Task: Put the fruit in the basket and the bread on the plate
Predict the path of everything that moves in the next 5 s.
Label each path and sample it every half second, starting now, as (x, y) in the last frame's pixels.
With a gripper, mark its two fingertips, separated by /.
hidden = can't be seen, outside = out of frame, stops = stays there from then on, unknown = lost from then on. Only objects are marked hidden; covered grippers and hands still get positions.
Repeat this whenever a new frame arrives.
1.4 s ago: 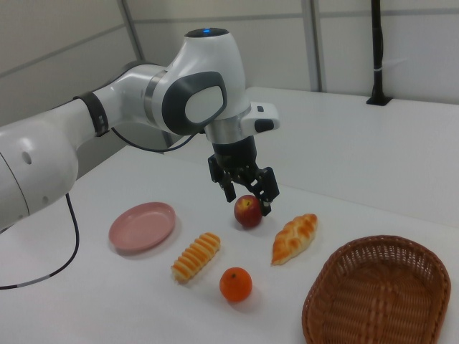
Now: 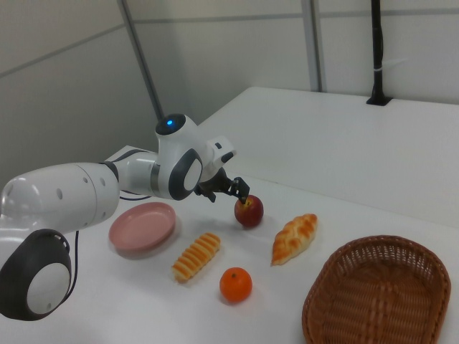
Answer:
red apple: (249, 211) (253, 202) (257, 192) (261, 183) (296, 224) (330, 266) (353, 302) (335, 320) stops
gripper: (245, 202)/(216, 200) (258, 198)/(229, 197) (264, 207)/(238, 208) (275, 184)/(251, 179) (324, 219)/(297, 208) (363, 269)/(334, 252) (375, 304)/(344, 288) (369, 287)/(333, 272) (269, 241)/(236, 233) (236, 273)/(204, 273) (235, 265)/(204, 267)

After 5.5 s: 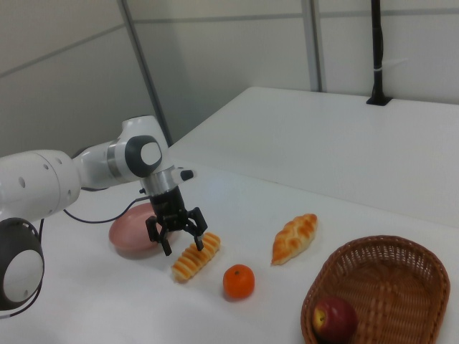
ridged bread roll: (196, 257) (186, 243) (177, 229) (166, 218) (149, 216) (140, 218) (139, 224) (139, 225) (139, 225) (139, 225) hidden
orange: (239, 282) (239, 282) (239, 282) (239, 282) (239, 282) (239, 282) (239, 282) (243, 282) (247, 283) (264, 270) (303, 272)
gripper: (201, 250)/(171, 254) (198, 262)/(175, 268) (195, 249)/(186, 251) (154, 220)/(145, 223) (143, 212)/(135, 215) (145, 214)/(126, 222) (181, 211)/(156, 221) (238, 254)/(209, 265) (256, 275)/(229, 286) (264, 277)/(240, 287) (324, 245)/(298, 246)

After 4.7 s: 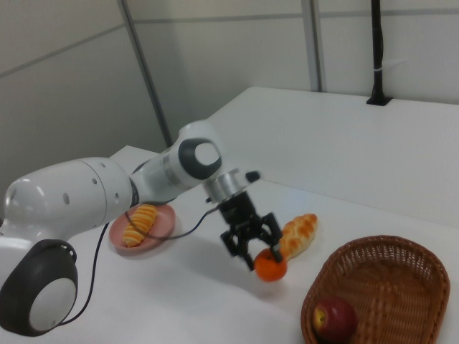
orange: (270, 265) (321, 276) (372, 287) (380, 290) stops
pointed braided bread: (295, 239) (295, 239) (295, 239) (295, 239) (295, 239) (295, 239) (285, 233) (241, 206) (197, 180) (178, 187) (167, 203)
gripper: (278, 264)/(254, 272) (363, 253)/(334, 252) (396, 296)/(366, 294) (391, 271)/(354, 268) (311, 230)/(281, 233) (294, 244)/(268, 248) (290, 250)/(279, 251) (277, 223)/(273, 223) (199, 178)/(196, 178) (136, 209)/(133, 209) (144, 228)/(140, 229)

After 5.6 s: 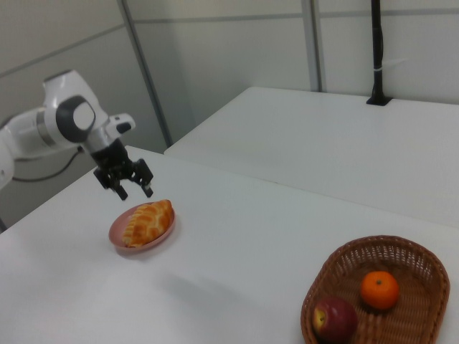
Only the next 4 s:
gripper: (151, 194)/(128, 197) (181, 182)/(153, 176) (242, 214)/(211, 201) (266, 231)/(231, 215) (270, 233)/(234, 217) (276, 237)/(240, 220) (282, 242)/(245, 224) (300, 250)/(259, 228) (294, 246)/(253, 226)

